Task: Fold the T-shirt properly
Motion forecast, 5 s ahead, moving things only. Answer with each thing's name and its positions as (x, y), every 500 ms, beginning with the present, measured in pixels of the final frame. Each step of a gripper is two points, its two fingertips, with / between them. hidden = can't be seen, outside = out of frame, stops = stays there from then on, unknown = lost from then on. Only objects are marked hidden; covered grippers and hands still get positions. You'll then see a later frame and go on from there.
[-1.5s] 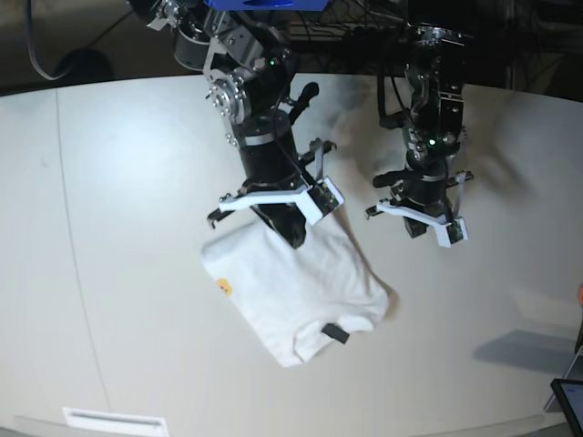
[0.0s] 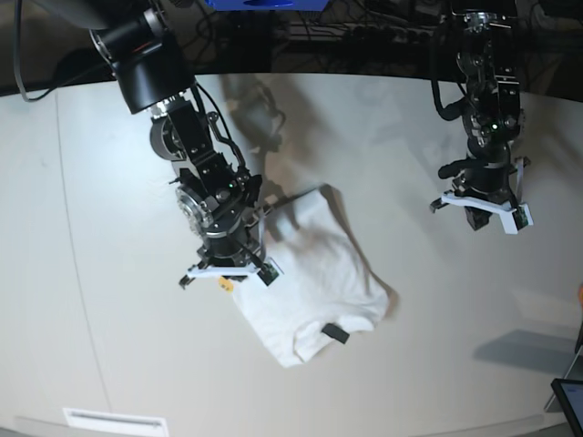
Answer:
white T-shirt: (298, 276) (265, 268) (232, 261) (198, 249) (188, 230) (199, 229) stops
left gripper: (228, 278)/(235, 278) (196, 259)/(202, 259) (163, 241)/(169, 241) (133, 219)/(138, 219) (136, 188)/(141, 188) (162, 184)/(169, 183) (153, 191)/(160, 190) (147, 200)/(153, 199) (153, 199)/(159, 197) (158, 192)/(165, 190) (164, 185)/(171, 183)
right gripper: (475, 230)/(481, 227) (422, 258)/(428, 256) (370, 286)/(376, 285) (318, 312)/(323, 312) (293, 326)/(300, 326) (297, 327)/(303, 327) (249, 300)/(255, 300) (209, 271)/(217, 273) (218, 252)/(225, 254) (223, 237)/(230, 239) (228, 222)/(236, 223)

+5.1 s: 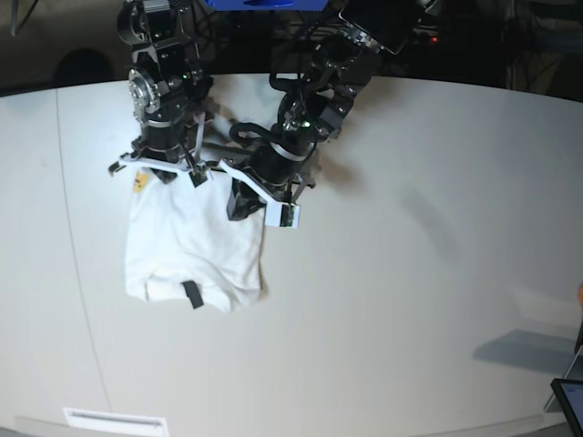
left gripper: (165, 184)/(172, 181) (146, 203)/(154, 200) (132, 217)/(141, 214) (138, 210)/(147, 207) (144, 192)/(151, 191) (128, 188)/(136, 188) (130, 220)/(138, 218) (144, 228)/(151, 227) (148, 230)/(155, 230) (144, 227)/(151, 227) (102, 253)/(108, 251)
right gripper: (230, 218)/(237, 220) (239, 233)/(247, 234) (245, 242)/(253, 243) (242, 230)/(250, 231) (261, 205)/(268, 207) (271, 198)/(278, 199) (278, 281)/(286, 281) (266, 277)/(274, 279) (264, 289)/(271, 290) (286, 303)/(293, 304) (323, 299)/(331, 299)

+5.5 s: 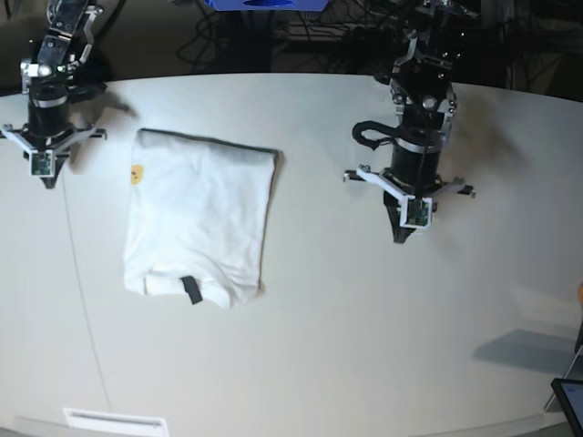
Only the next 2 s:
left gripper: (47, 188)/(53, 188) (23, 123)/(28, 123) (24, 65)/(30, 65) (78, 36)/(82, 35) (139, 39)/(144, 37)
right gripper: (395, 242)/(402, 243) (432, 155)/(438, 156) (431, 70)/(436, 70) (398, 18)/(404, 19) (357, 14)/(363, 15)

